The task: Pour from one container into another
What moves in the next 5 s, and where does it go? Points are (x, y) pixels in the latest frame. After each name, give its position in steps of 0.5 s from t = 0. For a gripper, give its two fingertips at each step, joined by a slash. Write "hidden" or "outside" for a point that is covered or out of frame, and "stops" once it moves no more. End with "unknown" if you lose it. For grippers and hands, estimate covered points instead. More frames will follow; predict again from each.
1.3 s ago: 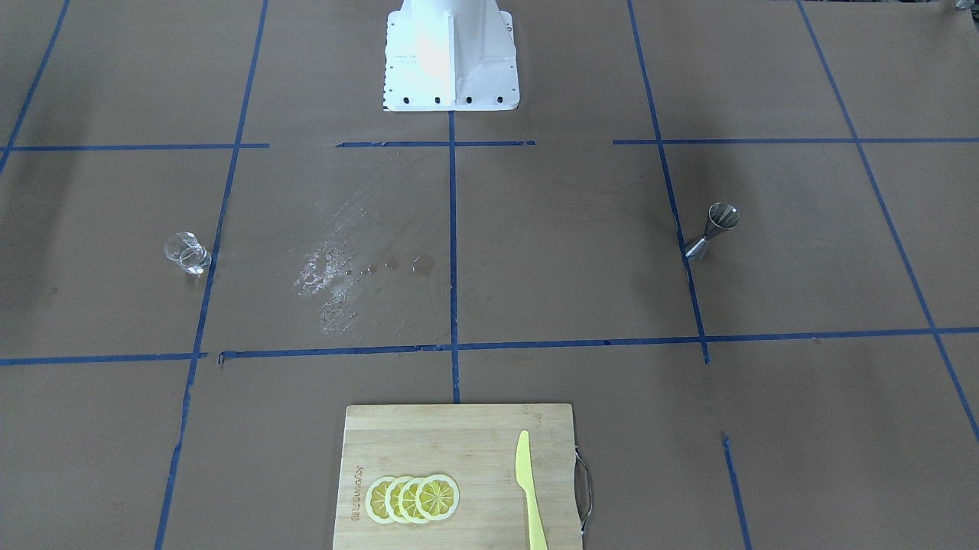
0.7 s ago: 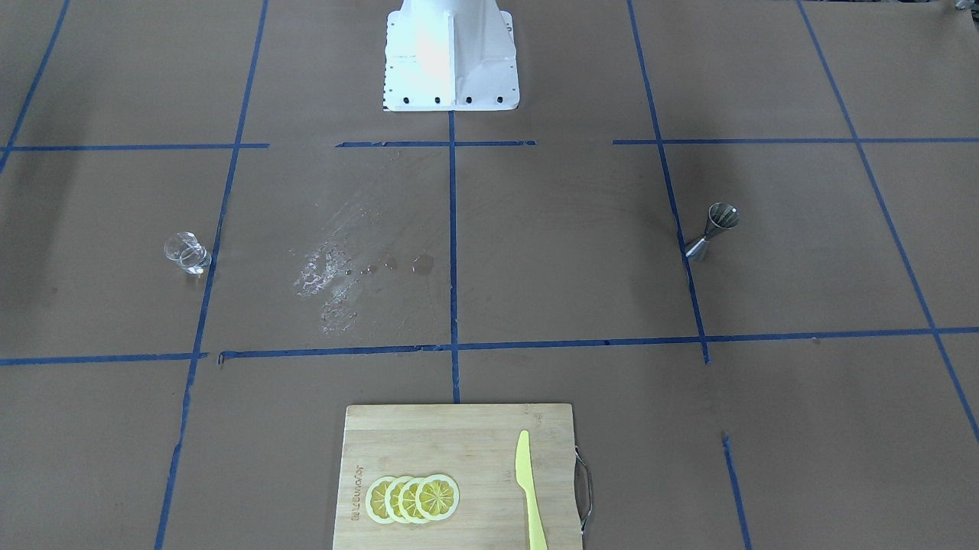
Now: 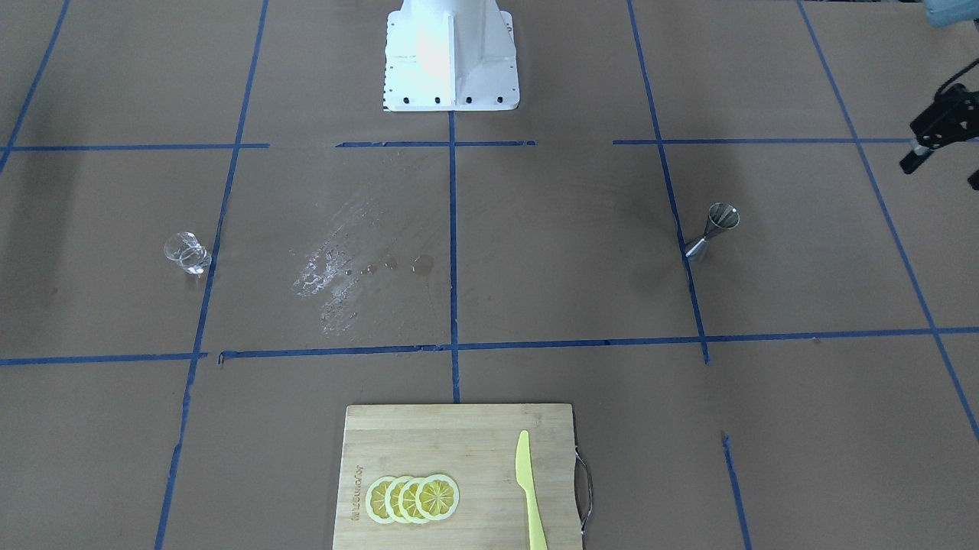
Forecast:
robot's left gripper: (973, 186)/(909, 170) (843, 171)/(789, 161) (772, 168)/(722, 164) (739, 161)/(690, 161) (738, 170)/(688, 174) (725, 205)/(678, 213) (731, 217)/(683, 226) (724, 232)/(678, 242) (728, 236)/(685, 245) (733, 239)/(691, 248) (729, 242)/(692, 250)
robot's right gripper: outside outside outside outside outside outside outside (31, 164)/outside (62, 166)/(2, 163) stops

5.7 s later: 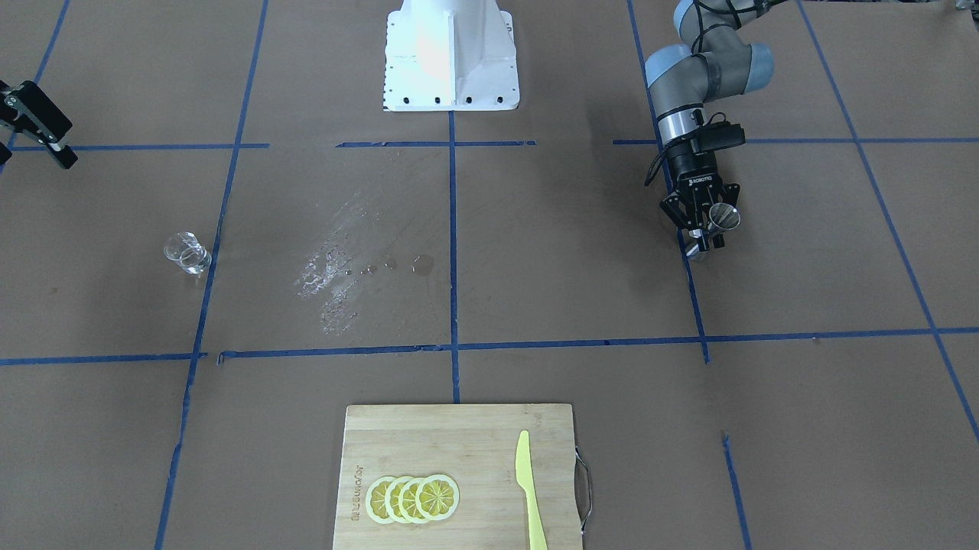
steel jigger: (713, 229) (702, 220) (692, 211) (683, 208) (675, 210) (661, 212) (655, 214) (659, 216) (661, 222) (666, 232) (669, 237)
robot's left gripper: (717, 247)/(706, 249) (716, 240)/(704, 242) (697, 235)/(684, 236) (689, 230)/(675, 230) (679, 235)/(664, 234) (658, 236)/(643, 234) (656, 238)/(641, 236) (659, 241)/(644, 239) (663, 249)/(649, 247) (667, 256)/(653, 253) (673, 262)/(658, 260)
robot's right gripper: (68, 165)/(7, 162) (98, 167)/(35, 164) (135, 156)/(72, 155) (180, 163)/(118, 163) (191, 172)/(128, 172) (184, 178)/(123, 180) (182, 192)/(121, 195) (191, 209)/(133, 213) (203, 218)/(144, 222) (214, 230)/(154, 234) (210, 238)/(151, 241)

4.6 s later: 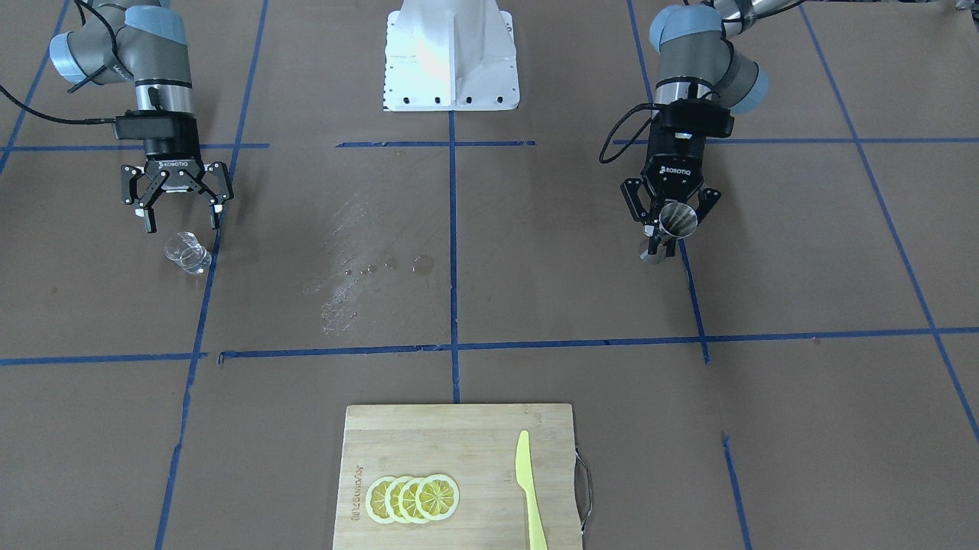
robot's right gripper: (215, 233)/(156, 236) (205, 242)/(146, 245) (223, 255)/(165, 261) (229, 258)/(171, 265) (224, 260)/(166, 266) (218, 263)/(159, 269) (217, 265)/(160, 271) (217, 266)/(160, 272) (217, 268)/(164, 274) (216, 270)/(166, 276) (209, 275)/(178, 279)

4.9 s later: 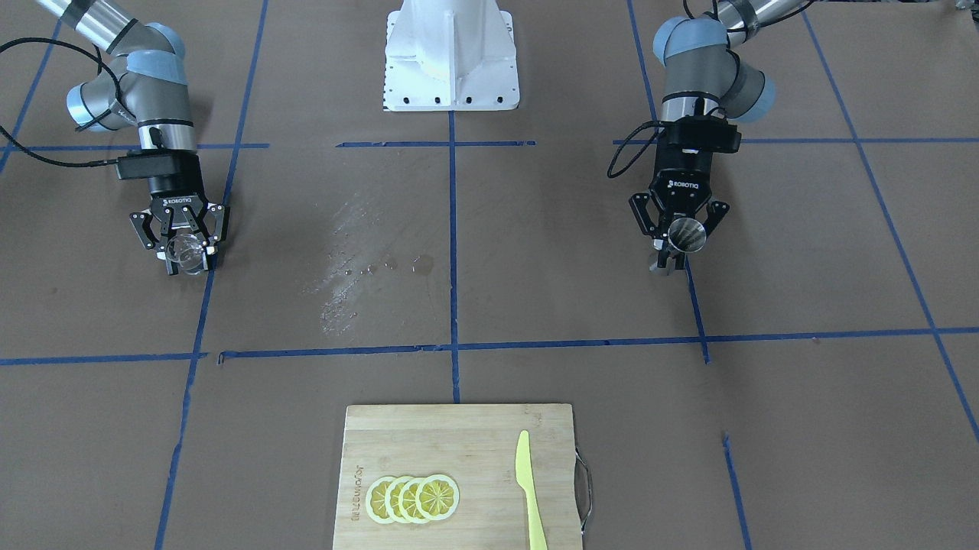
clear glass cup: (187, 254) (195, 254) (204, 254) (212, 254) (239, 237) (262, 222) (274, 218) (298, 206) (321, 194) (336, 187) (332, 188)
steel jigger: (676, 246) (617, 241) (558, 237) (500, 233) (461, 231) (427, 229) (407, 224) (396, 223) (385, 222) stops
robot's left gripper: (678, 270)/(663, 269) (666, 270)/(652, 268) (581, 271)/(568, 267) (506, 260)/(493, 254) (465, 257)/(453, 251) (431, 255)/(420, 248) (405, 250)/(395, 243) (394, 249)/(383, 242) (386, 246)/(375, 239) stops
robot's right gripper: (209, 275)/(177, 279) (203, 280)/(172, 285) (205, 275)/(171, 284) (235, 273)/(199, 285) (256, 261)/(216, 273) (293, 248)/(250, 257) (303, 246)/(262, 252) (327, 233)/(289, 237) (347, 224)/(312, 227) (357, 217)/(324, 218) (354, 216)/(322, 217)

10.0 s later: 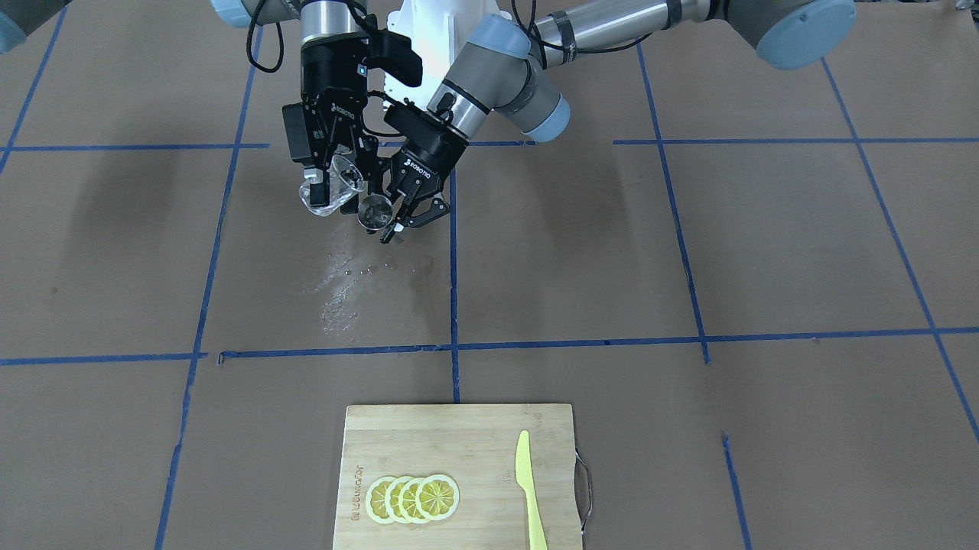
clear glass cup: (330, 185) (326, 185) (322, 185) (318, 185) (270, 193) (219, 202) (168, 211) (141, 225) (129, 232) stops
steel jigger: (379, 215) (393, 213) (406, 210) (420, 208) (503, 224) (591, 240) (679, 257) (742, 256) (764, 249) (741, 239) (719, 229)
robot's left gripper: (380, 241)/(369, 233) (380, 240)/(369, 232) (398, 238)/(387, 230) (424, 235)/(413, 227) (510, 257)/(497, 250) (614, 281)/(600, 277) (717, 284)/(704, 283) (775, 277)/(763, 278) (756, 263)/(744, 264) (725, 251)/(713, 252) (715, 247)/(703, 248)
robot's right gripper: (350, 214)/(323, 207) (358, 210)/(324, 205) (356, 209)/(315, 206) (337, 217)/(293, 216) (282, 237)/(240, 237) (207, 239)/(166, 236) (176, 250)/(138, 250) (154, 261)/(119, 264) stops

